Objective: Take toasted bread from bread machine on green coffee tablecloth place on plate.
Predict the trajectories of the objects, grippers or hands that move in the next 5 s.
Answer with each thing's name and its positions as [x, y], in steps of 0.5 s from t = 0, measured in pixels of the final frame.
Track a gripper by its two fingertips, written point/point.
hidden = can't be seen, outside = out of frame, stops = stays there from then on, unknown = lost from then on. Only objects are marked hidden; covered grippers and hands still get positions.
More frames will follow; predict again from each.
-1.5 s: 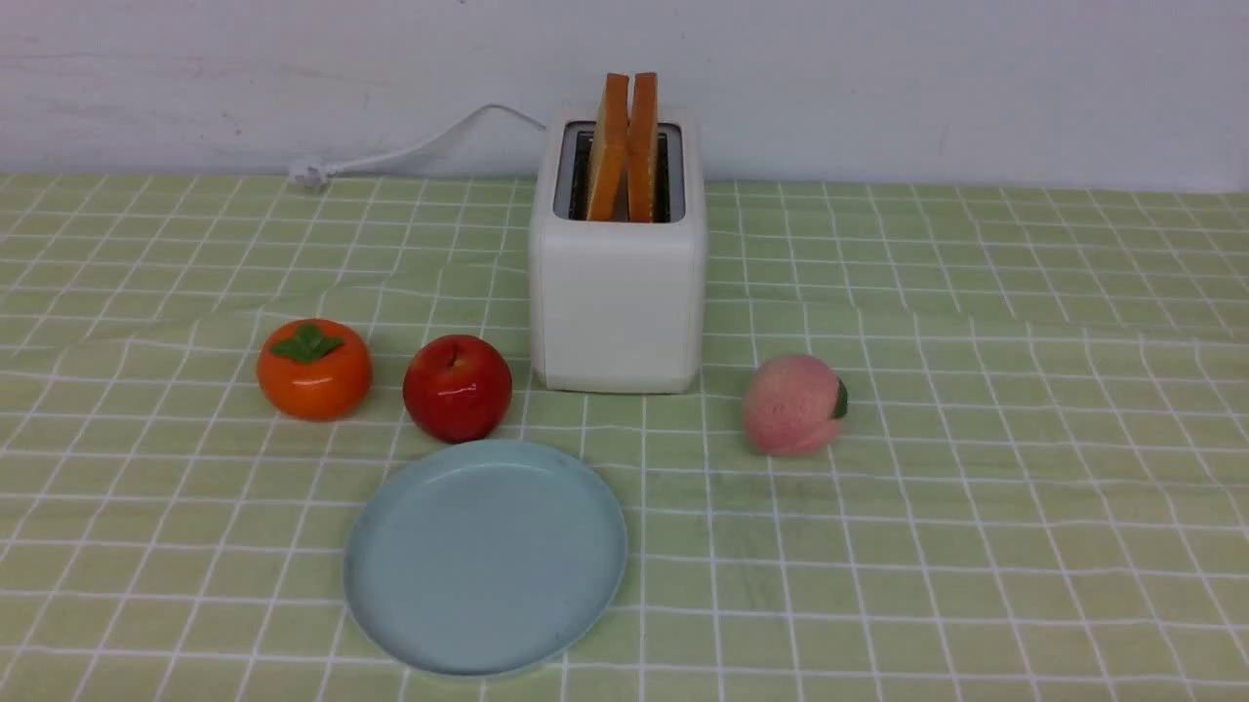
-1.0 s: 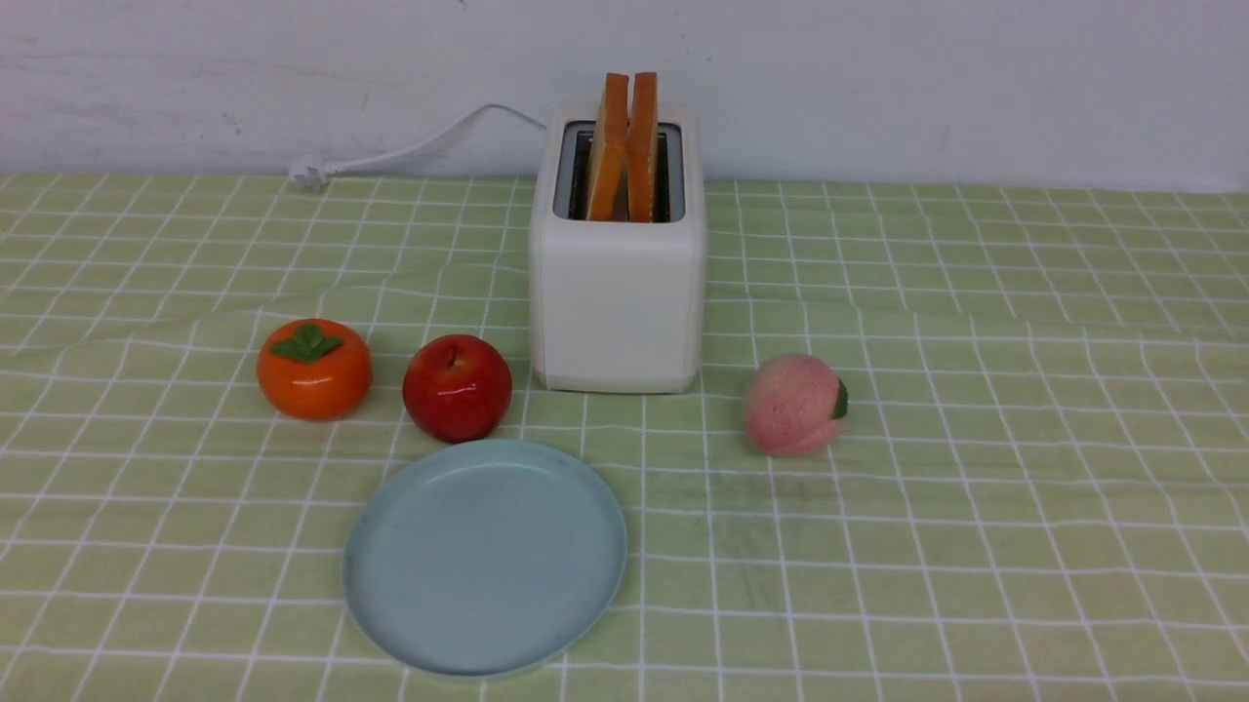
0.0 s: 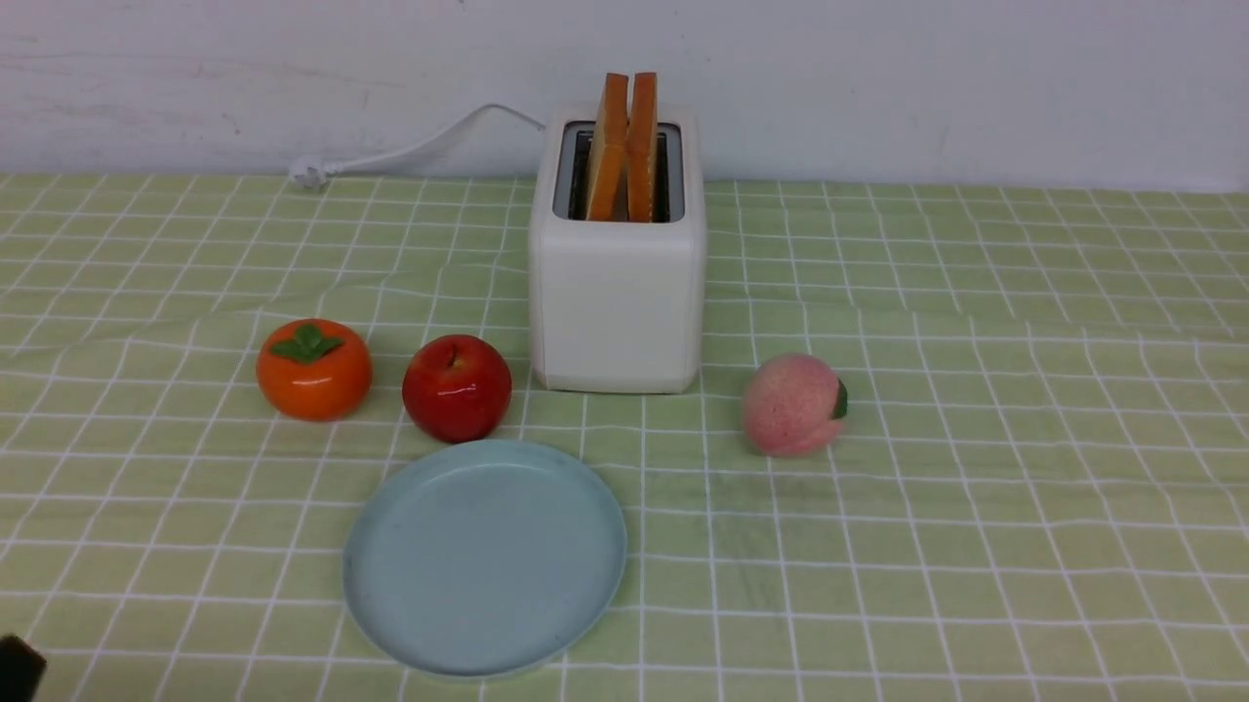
slice of toast: [607, 156] [607, 156] [607, 156] [607, 156] [607, 156] [607, 156] [597, 156] [591, 156] [599, 154] [598, 152] [591, 127]
robot's left gripper: outside/[24, 672] outside [116, 507]/[116, 507] [378, 202]/[378, 202] [556, 215]/[576, 222] [575, 178]/[628, 192] [581, 170]/[619, 181] [573, 168]/[609, 181] [589, 145]/[626, 158] [589, 135]/[624, 148] [594, 114]/[607, 118]
robot's right gripper: outside outside outside outside [1182, 429]/[1185, 427] [1190, 411]/[1194, 409] [1195, 402]/[1199, 399] [1200, 393]/[1205, 390] [1198, 394]/[1206, 389] [1188, 411]/[1195, 406] [1189, 410]/[1194, 407]

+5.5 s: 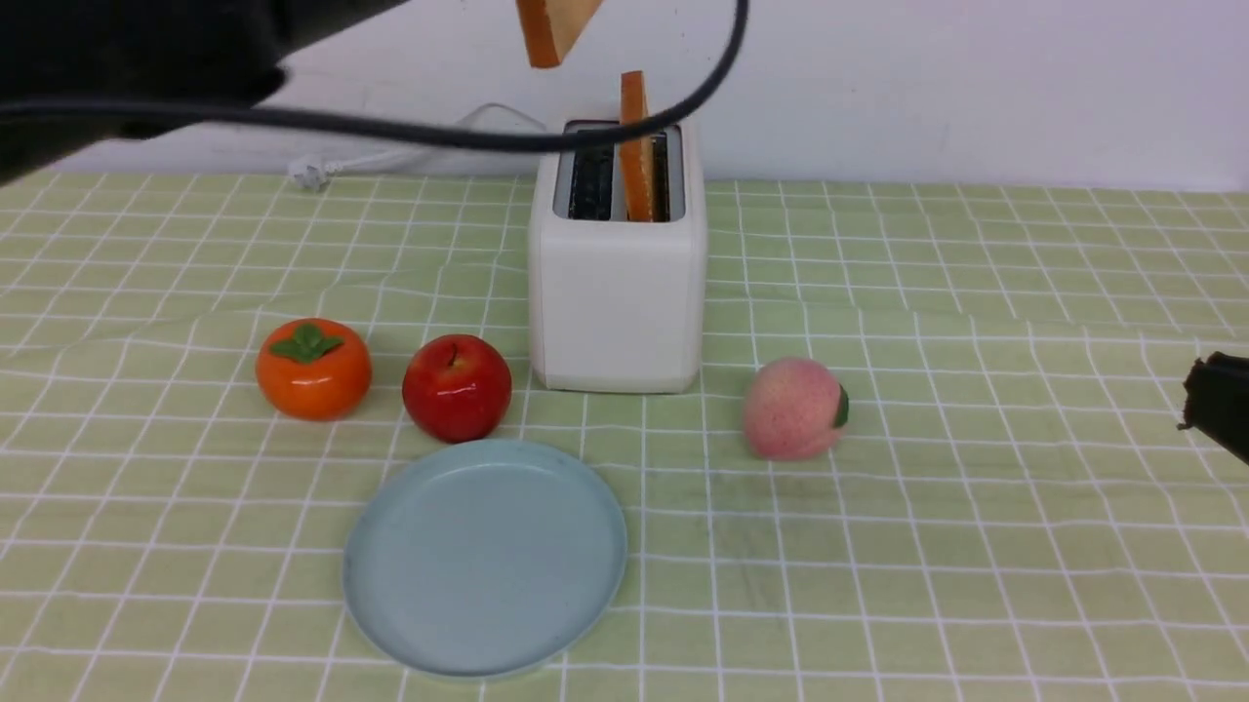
slice of toast: [560, 0] [539, 396] [523, 556] [505, 533] [487, 510] [470, 526] [443, 583] stops
slice of toast: [636, 152] [636, 152] [636, 152] [636, 152] [636, 152] [636, 152] [636, 152] [636, 152] [635, 152] [630, 150] [636, 94]
robot's left gripper: outside [488, 339]/[503, 336] [476, 516]/[490, 513] [473, 485]/[487, 482] [426, 488]/[497, 474] [397, 530]/[447, 520] [376, 417]/[376, 417] [172, 487]/[172, 487] [155, 563]/[155, 563] [156, 561]/[156, 561] [162, 570]/[162, 570]
robot's right gripper: [1194, 389]/[1198, 387] [1157, 450]/[1160, 447] [1130, 596]/[1132, 593] outside [1091, 685]/[1094, 682] [1074, 674]/[1076, 671] [1039, 578]/[1041, 575] [804, 346]/[807, 344] [618, 119]/[666, 106] [600, 172]/[635, 155] [627, 70]/[645, 60]

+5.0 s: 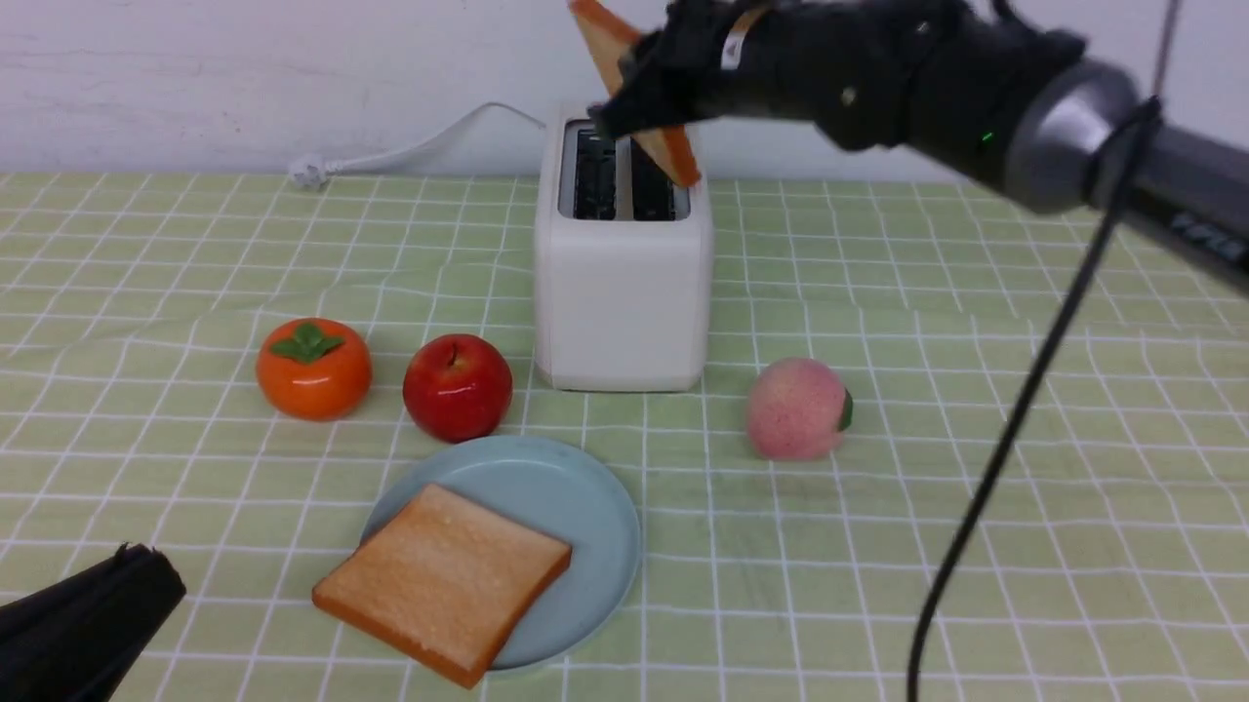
slice of toast: [636, 94] [578, 365] [464, 484] [510, 513] [515, 523] [519, 532] stops
robot's left gripper: [162, 570]/[162, 570] [137, 552]/[140, 553] [138, 553]/[142, 554] [178, 640]/[183, 641] [184, 698]/[190, 700] [183, 698]/[190, 700] [182, 698]/[191, 700] [182, 698]/[192, 700] [182, 698]/[194, 700] [181, 698]/[194, 700] outside
robot's right gripper: [627, 70]/[645, 60] [587, 292]/[606, 284] [484, 430]/[503, 431] [579, 447]/[639, 440] [896, 392]/[914, 387] outside outside outside stops

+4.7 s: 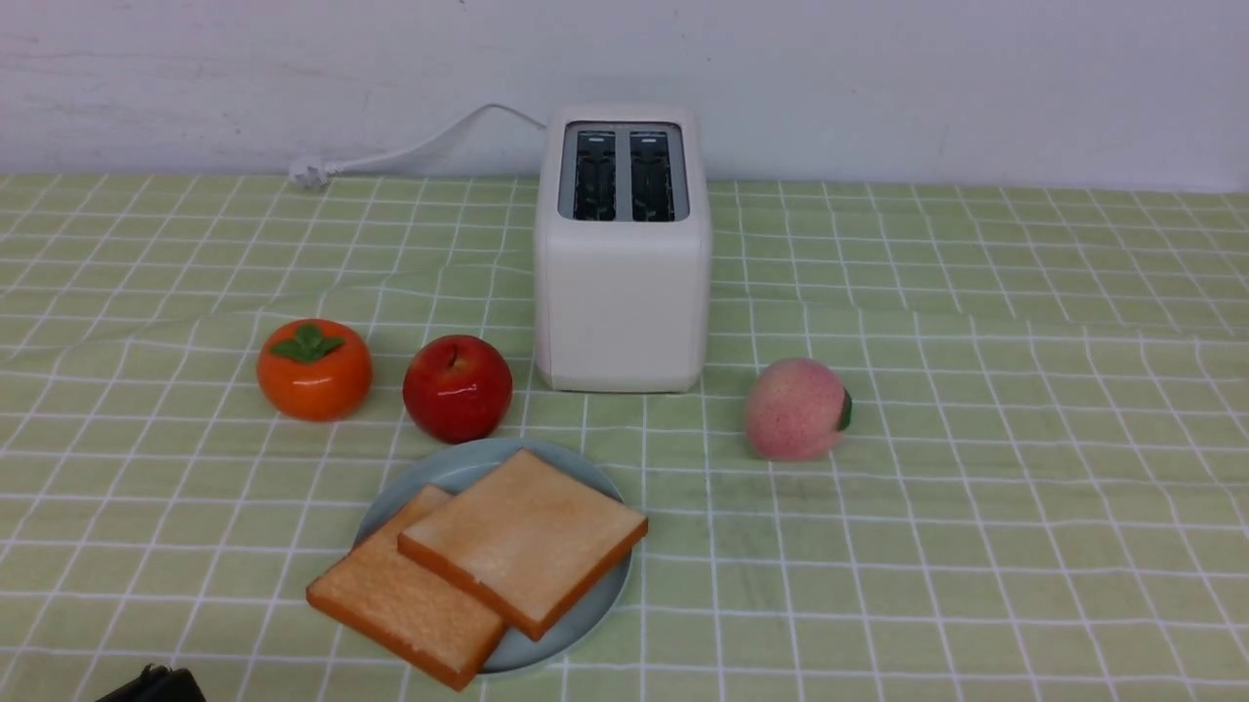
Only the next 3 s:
robot's left gripper: [165, 690]/[180, 692] [146, 684]/[146, 684] outside outside stops

